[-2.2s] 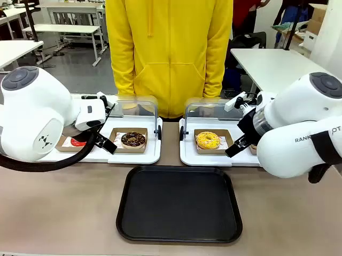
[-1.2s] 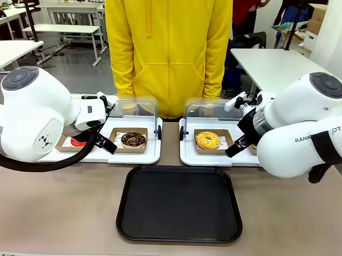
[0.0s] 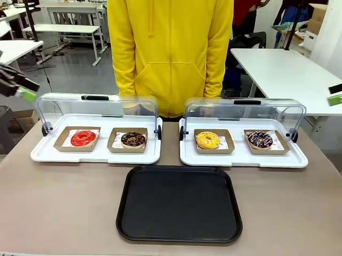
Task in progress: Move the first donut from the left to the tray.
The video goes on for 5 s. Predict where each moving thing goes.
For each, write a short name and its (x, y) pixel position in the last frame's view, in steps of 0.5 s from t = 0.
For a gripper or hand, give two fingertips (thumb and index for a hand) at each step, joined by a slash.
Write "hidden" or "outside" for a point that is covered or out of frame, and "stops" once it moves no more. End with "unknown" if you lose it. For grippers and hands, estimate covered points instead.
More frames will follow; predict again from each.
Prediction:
robot's left gripper: (34, 100)/(38, 89) (3, 104)/(15, 91) (7, 102)/(18, 90) stops
robot's right gripper: (334, 91)/(332, 101) (341, 95)/outside stops

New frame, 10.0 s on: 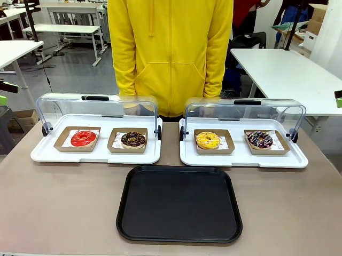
hand on the left: (138, 115)/(134, 121) (131, 107)/(128, 113) (96, 76)/(97, 87) (64, 78)/(63, 96) (65, 81)/(63, 98) (65, 81)/(64, 98) (66, 81)/(64, 98) (67, 81)/(64, 98) stops
hand on the right: (201, 116)/(205, 121) (200, 116)/(204, 121) (200, 116)/(204, 121) (197, 116)/(201, 121) (191, 115)/(194, 120) (190, 114)/(194, 119) (194, 116)/(197, 121) (200, 116)/(203, 122) stops
robot's left gripper: (6, 102)/(17, 90) (6, 102)/(17, 90) (6, 102)/(17, 90) (6, 102)/(17, 90) (6, 102)/(17, 90) (6, 102)/(17, 90) (11, 108)/(22, 95) (41, 122)/(49, 107) (50, 139)/(58, 122) (53, 146)/(61, 128) (55, 151)/(62, 134)

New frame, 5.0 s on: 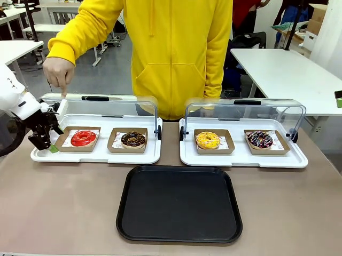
red donut in paper box: (79, 139) (79, 139) (79, 139) (79, 138) (79, 137) (80, 135) (80, 132) (90, 119) (115, 132) (139, 144) (162, 155)
hand on the left: (68, 83)/(64, 98) (69, 83)/(64, 98) (69, 83)/(65, 98) (69, 83)/(65, 98) (68, 83)/(65, 98) (94, 94)/(90, 106) (136, 114)/(133, 119) (136, 115)/(132, 121) (138, 115)/(134, 121) (139, 115)/(135, 121) outside
robot's left gripper: (55, 151)/(62, 134) (57, 152)/(64, 134) (60, 153)/(66, 140) (62, 151)/(66, 144) (64, 149)/(64, 148) (64, 149)/(64, 149) (65, 143)/(65, 143) (75, 132)/(75, 131) (98, 146)/(98, 145) (115, 152)/(115, 152) (120, 153)/(120, 152)

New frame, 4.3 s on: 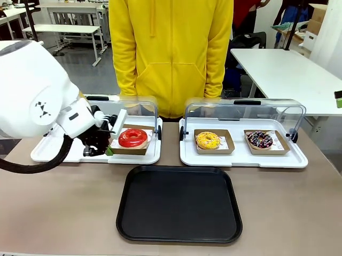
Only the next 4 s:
red donut in paper box: (130, 139) (153, 151) (176, 162) (188, 174) (185, 185) (182, 196) stops
robot's left gripper: (111, 153)/(111, 152) (114, 153)/(114, 152) (153, 165)/(153, 164) (172, 197)/(173, 196) (168, 208)/(169, 207) (165, 218)/(165, 217) (163, 227)/(165, 207) (162, 221)/(163, 197) (156, 224)/(158, 195)

